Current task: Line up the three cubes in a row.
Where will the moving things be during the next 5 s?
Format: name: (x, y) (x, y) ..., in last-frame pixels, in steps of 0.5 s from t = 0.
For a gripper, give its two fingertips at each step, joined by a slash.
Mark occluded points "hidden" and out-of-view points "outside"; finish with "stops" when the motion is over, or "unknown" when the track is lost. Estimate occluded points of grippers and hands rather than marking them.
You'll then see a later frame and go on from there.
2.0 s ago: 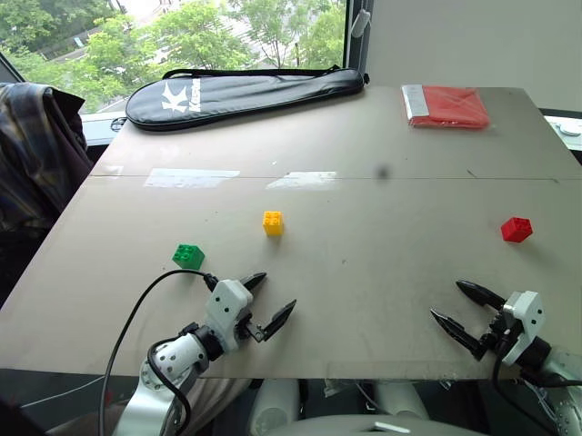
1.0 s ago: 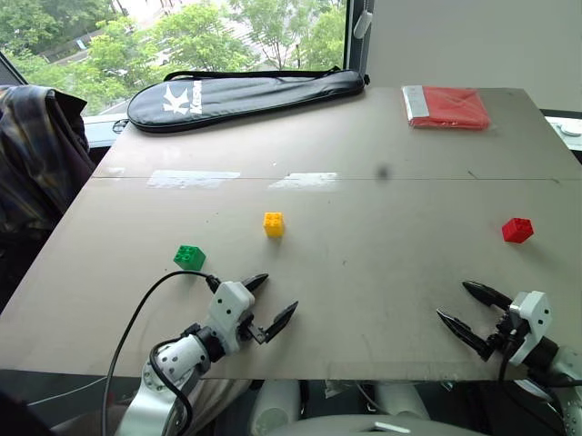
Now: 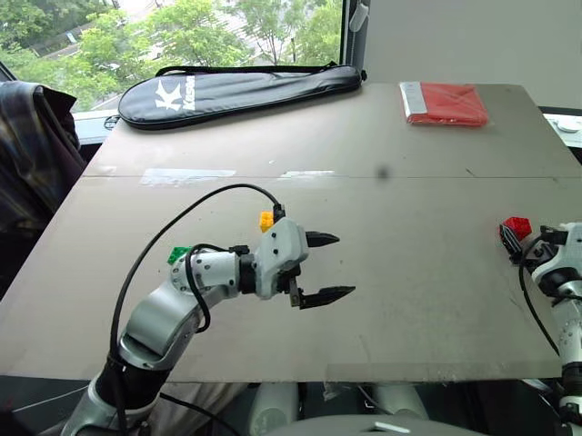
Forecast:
red cube: (517, 230) (481, 240) (436, 254) (415, 263) (414, 264) (418, 258) stops
green cube: (185, 257) (185, 257) (185, 257) (185, 257) (185, 257) (185, 257) (185, 257) (185, 257) (185, 257) (185, 257) (199, 251)
left gripper: (340, 240)/(356, 288) (332, 247)/(347, 295) (325, 255)/(339, 304) (315, 264)/(328, 313) (314, 267)/(328, 316) (315, 263)/(332, 311) (305, 258)/(327, 300) (216, 267)/(255, 287) (146, 269)/(196, 272) (159, 254)/(200, 257) (192, 253)/(215, 253)
right gripper: (500, 224)/(540, 226) (468, 242)/(496, 237) (431, 261)/(446, 247) (416, 274)/(419, 249) (415, 276)/(413, 250) (420, 276)/(418, 242) (431, 268)/(430, 227) (439, 264)/(436, 218) (447, 262)/(445, 213) (449, 264)/(446, 214) (446, 266)/(443, 215)

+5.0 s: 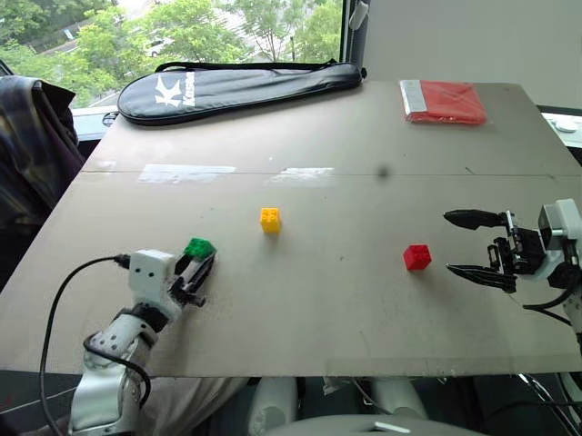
green cube: (199, 251) (333, 254) (362, 256) (367, 259) stops
yellow cube: (271, 223) (271, 223) (271, 223) (271, 223) (271, 223) (271, 223) (271, 223) (271, 223) (271, 223) (271, 223) (290, 238)
left gripper: (192, 253)/(215, 253) (331, 246)/(337, 267) (360, 248)/(366, 267) (366, 251)/(370, 270) (364, 243)/(367, 282) (316, 233)/(333, 261) (269, 223)/(299, 241) (249, 218)/(286, 229) (254, 216)/(290, 226) (258, 215)/(295, 223) (283, 233)/(307, 245)
right gripper: (446, 266)/(443, 215) (449, 278)/(451, 231) (464, 292)/(469, 246) (464, 292)/(471, 247) (465, 292)/(473, 246) (461, 281)/(469, 236) (457, 270)/(465, 226) (456, 266)/(465, 223) (456, 269)/(464, 225) stops

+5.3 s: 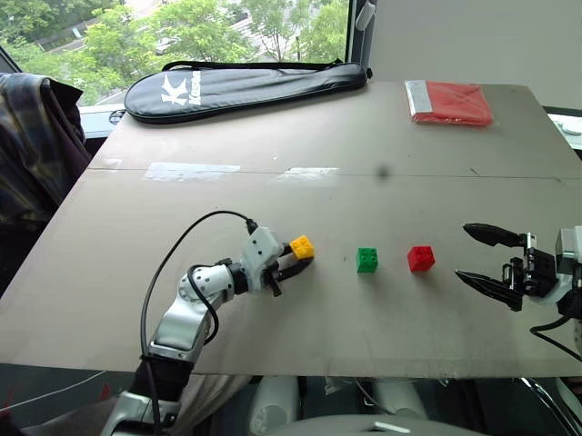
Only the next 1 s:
yellow cube: (302, 248) (329, 259) (331, 259)
left gripper: (297, 244)/(314, 258) (328, 250)/(335, 271) (335, 243)/(337, 279)
right gripper: (455, 271)/(463, 227) (459, 283)/(468, 237) (459, 280)/(469, 235)

